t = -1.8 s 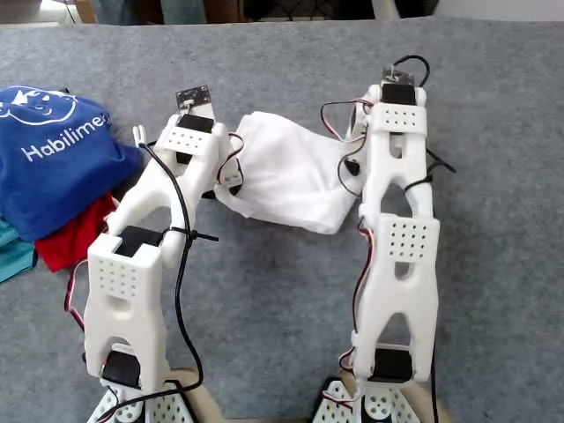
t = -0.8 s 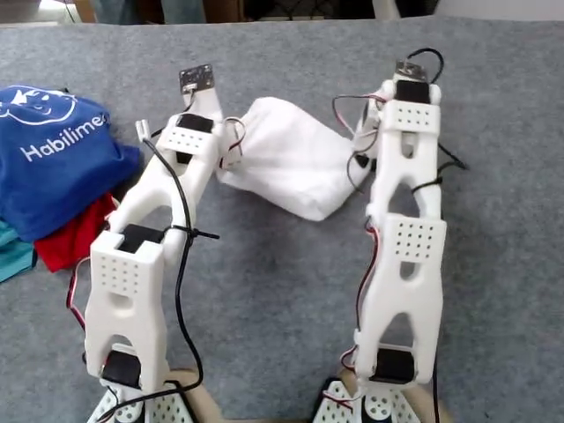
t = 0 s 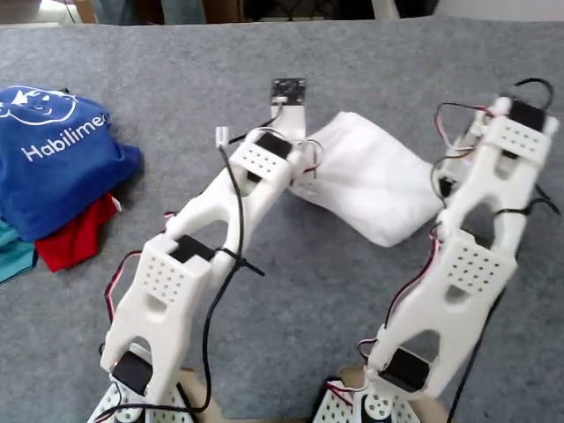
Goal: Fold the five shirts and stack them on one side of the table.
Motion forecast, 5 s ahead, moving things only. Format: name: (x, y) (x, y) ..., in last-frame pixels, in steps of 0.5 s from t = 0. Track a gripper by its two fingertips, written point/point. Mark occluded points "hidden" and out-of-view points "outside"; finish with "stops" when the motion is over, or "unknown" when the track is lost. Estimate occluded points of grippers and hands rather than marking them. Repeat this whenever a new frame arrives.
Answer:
folded white shirt: (370, 179) (387, 183) (404, 187) (417, 191) stops
blue printed shirt: (53, 160) (53, 160) (53, 160) (53, 160) (53, 160) (48, 161) (26, 171) (9, 170) (22, 163) (47, 158) (59, 157)
left gripper: (295, 183)/(289, 182) (313, 183)/(307, 182) (332, 183)/(326, 181) (347, 187)/(333, 183) (243, 140)/(212, 138) (48, 152)/(16, 162) outside outside outside outside (4, 141)/(0, 146)
right gripper: (451, 196)/(458, 199) (468, 203)/(475, 207) (485, 211)/(492, 214) (498, 217)/(520, 233) (505, 177)/(534, 197) (488, 134)/(520, 149) (425, 141)/(460, 152) (381, 141)/(418, 146) (375, 150)/(414, 153) (372, 149)/(411, 151) (365, 150)/(404, 150)

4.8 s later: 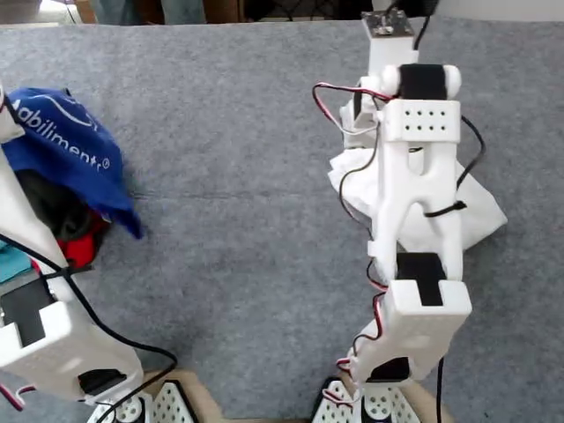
blue printed shirt: (62, 154) (56, 160) (50, 166) (49, 166) (48, 166) (48, 166) (48, 166) (45, 171) (46, 173) (51, 169) (66, 179)
left gripper: (4, 141)/(0, 146) outside outside outside outside outside outside outside outside outside (77, 146)/(47, 158)
right gripper: (370, 148)/(409, 150) (358, 153)/(398, 151) (346, 158)/(386, 152) (344, 159)/(384, 152) stops

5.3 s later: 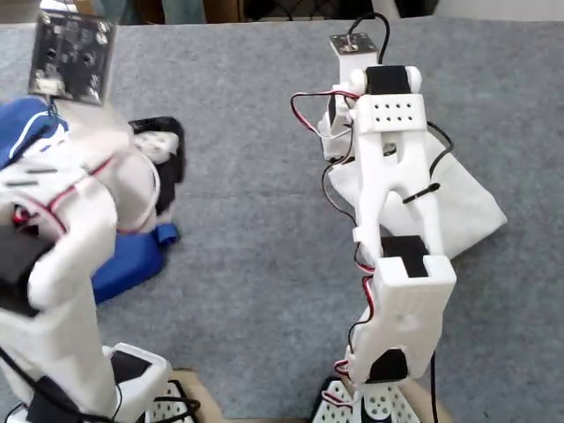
blue printed shirt: (78, 201) (79, 199) (78, 202) (94, 200) (144, 197) (193, 220) (227, 256) (225, 259) (221, 259) (217, 256) (224, 257)
dark grey shirt: (53, 183) (53, 183) (53, 183) (53, 183) (56, 185) (60, 187) (63, 189) (63, 189) (43, 173) (13, 147) (8, 142)
red shirt: (58, 208) (58, 208) (58, 208) (58, 208) (58, 208) (58, 208) (58, 208) (58, 208) hidden (26, 173) (20, 172)
teal shirt: hidden (31, 222) (31, 222) hidden (31, 222) (31, 222) (31, 222) (31, 222) hidden (34, 188) (29, 187)
left gripper: (174, 128)/(110, 150) (41, 183)/(7, 201) (25, 199)/(4, 210) (45, 154)/(36, 160) (132, 145)/(124, 146) (199, 194)/(175, 189) (231, 269)/(181, 256) (99, 222)/(63, 236) (54, 212)/(38, 220) (7, 189)/(0, 196) outside
right gripper: (346, 161)/(386, 155) (346, 161)/(386, 155) (346, 161)/(386, 155) (346, 161)/(386, 155) (362, 151)/(401, 149) (359, 143)/(397, 141) (338, 141)/(375, 136) (268, 171)/(291, 163) (259, 181)/(270, 177) (262, 175)/(269, 172) (285, 174)/(292, 171)

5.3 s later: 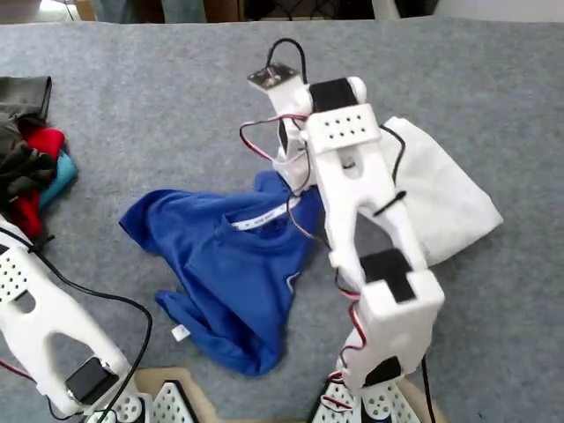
folded white shirt: (413, 191) (413, 191) (413, 191) (413, 194) (412, 198) (411, 202) stops
blue printed shirt: (233, 261) (235, 260) (236, 259) (235, 262) (233, 266) (232, 270) (231, 271) (231, 271) (231, 271) (229, 270) (221, 251)
dark grey shirt: (12, 150) (13, 150) (13, 153) (13, 158) (13, 164) (13, 170) stops
red shirt: (25, 180) (25, 182) (25, 185) (24, 189) (23, 192) (22, 196) stops
left gripper: outside outside (86, 136)/(51, 150) (91, 148)/(60, 160) (101, 169)/(76, 176) (111, 189)/(91, 193) (107, 206)/(93, 208) (71, 180)/(49, 185) (96, 269)/(67, 275) (101, 284)/(70, 293) (100, 283)/(70, 292)
right gripper: (305, 184)/(313, 181) (321, 181)/(352, 169) (421, 167)/(456, 169) outside outside outside outside (530, 198)/(555, 217) (307, 178)/(337, 167) (258, 209)/(275, 200) (255, 176)/(262, 172)

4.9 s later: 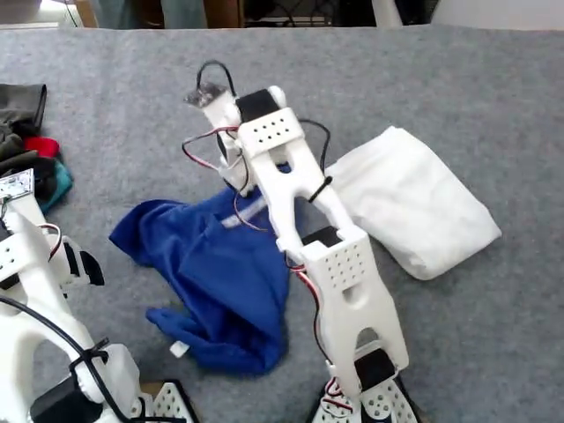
blue printed shirt: (223, 263) (213, 205) (212, 158) (249, 155) (286, 152) stops
left gripper: (100, 284)/(70, 293) (99, 281)/(69, 290) (103, 272)/(73, 281) (130, 239)/(98, 247) (158, 205)/(123, 214) (163, 202)/(129, 211) (152, 196)/(118, 206) (145, 193)/(111, 204) stops
right gripper: (254, 187)/(261, 182) (261, 133)/(268, 130) (277, 92)/(285, 90) (332, 104)/(341, 104) (386, 116)/(398, 117) (370, 139)/(400, 141) (336, 180)/(363, 176) (312, 203)/(337, 195) (308, 199)/(334, 191) (310, 196)/(335, 189) (309, 201)/(330, 195)

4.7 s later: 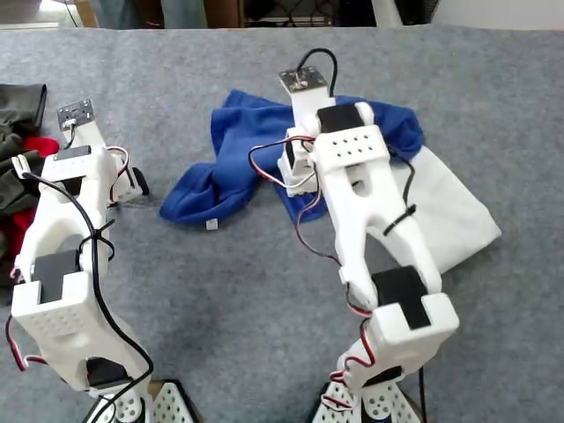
right gripper: (310, 197)/(335, 189) (308, 204)/(326, 198) (323, 199)/(337, 195) (314, 205)/(324, 202) (324, 199)/(335, 196) (321, 202)/(331, 198) (318, 204)/(327, 201) (315, 204)/(323, 201) (312, 190)/(320, 187) (309, 177)/(318, 174) (321, 100)/(340, 96)

